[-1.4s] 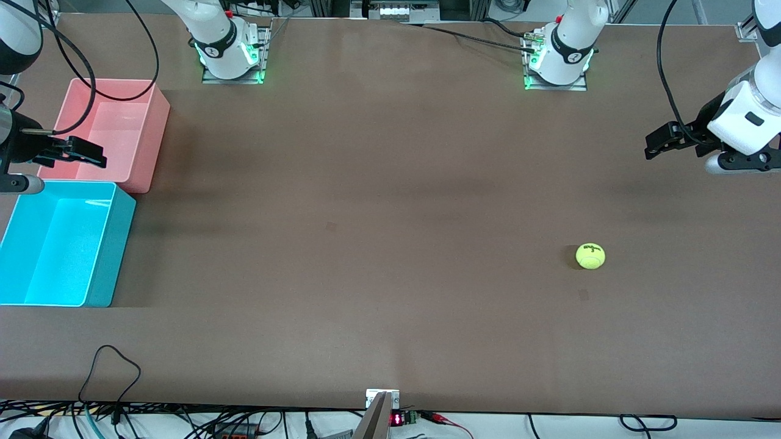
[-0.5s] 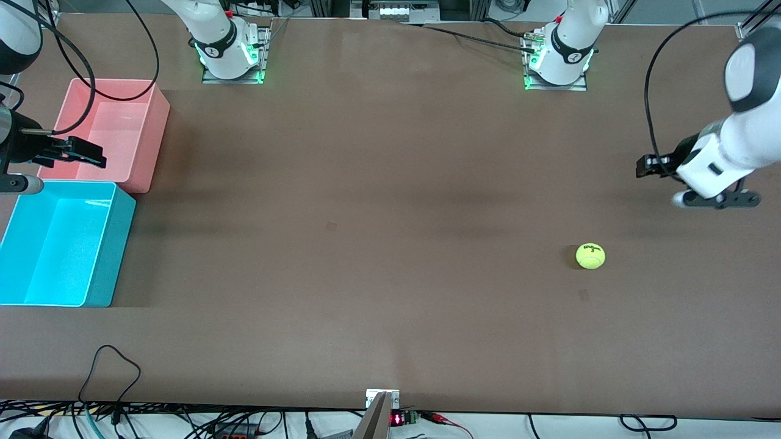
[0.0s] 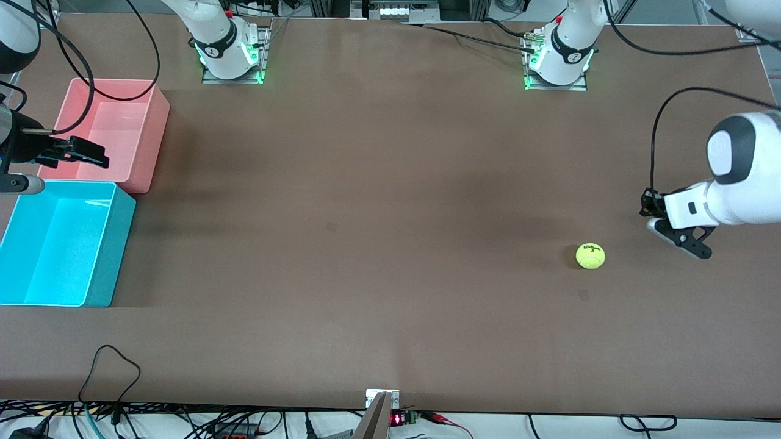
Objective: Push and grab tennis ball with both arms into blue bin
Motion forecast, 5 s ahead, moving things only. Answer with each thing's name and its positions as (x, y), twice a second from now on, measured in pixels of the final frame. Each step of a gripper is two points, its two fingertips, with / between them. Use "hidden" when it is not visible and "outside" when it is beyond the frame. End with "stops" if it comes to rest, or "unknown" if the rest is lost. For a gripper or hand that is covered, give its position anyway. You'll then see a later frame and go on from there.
yellow tennis ball: (591, 256) (591, 256) (591, 256) (591, 256) (501, 256) (394, 254) (306, 245) (239, 232) (185, 216) (159, 200) (154, 198)
robot's left gripper: (642, 212)/(643, 212) (640, 244)/(640, 244) (635, 255)/(635, 256) (623, 255)/(623, 256) (535, 253)/(535, 253) (606, 261)/(606, 262) (637, 262)/(637, 263) (645, 242)/(654, 254) (633, 226)/(677, 246) (651, 216)/(702, 223) (656, 182)/(705, 184)
robot's right gripper: (59, 164)/(105, 163) (59, 164)/(105, 163) (59, 164)/(105, 164) (59, 164)/(105, 164) (59, 164)/(105, 164) (68, 168)/(113, 167) (100, 179)/(141, 177) (133, 195)/(171, 192) (159, 207)/(193, 194) (155, 224)/(181, 199) (149, 221)/(163, 191)

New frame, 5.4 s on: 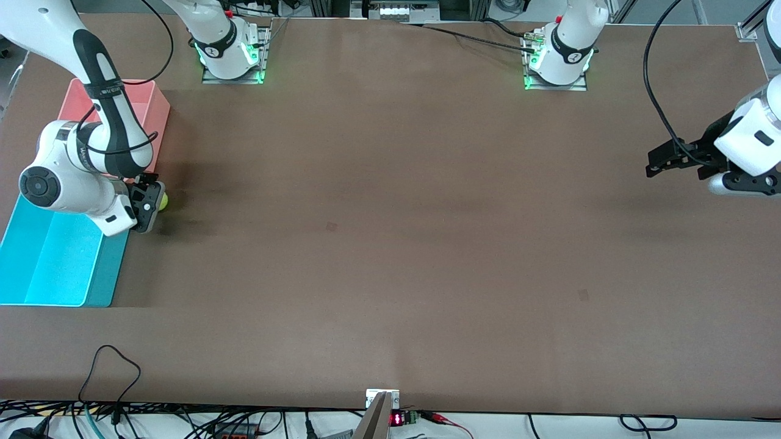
yellow tennis ball: (155, 200) (154, 200) (154, 200) (154, 200) (154, 200) (150, 202) (126, 208) (83, 209) (83, 200) (89, 204) (90, 205)
robot's left gripper: (650, 172)/(697, 175) (648, 157)/(695, 159) (649, 155)/(696, 157) (650, 155)/(696, 157) (650, 155)/(697, 157) (649, 156)/(695, 158) (650, 156)/(697, 158) (652, 157)/(698, 159) (652, 158)/(698, 160) (644, 157)/(691, 160) (644, 157)/(691, 159)
robot's right gripper: (149, 218)/(159, 187) (150, 216)/(159, 186) (151, 213)/(160, 184) (148, 213)/(157, 184) (149, 211)/(157, 185) (149, 210)/(156, 190) (119, 222)/(134, 203) (64, 215)/(88, 200) (76, 206)/(98, 197) stops

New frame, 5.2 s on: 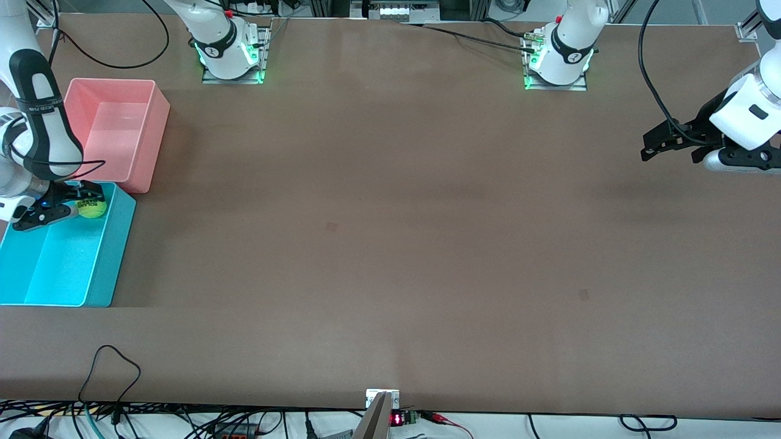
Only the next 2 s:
robot's right gripper: (69, 209)/(101, 199) (44, 213)/(80, 200) (23, 205)/(67, 186) (81, 166)/(128, 157) (83, 167)/(129, 160)

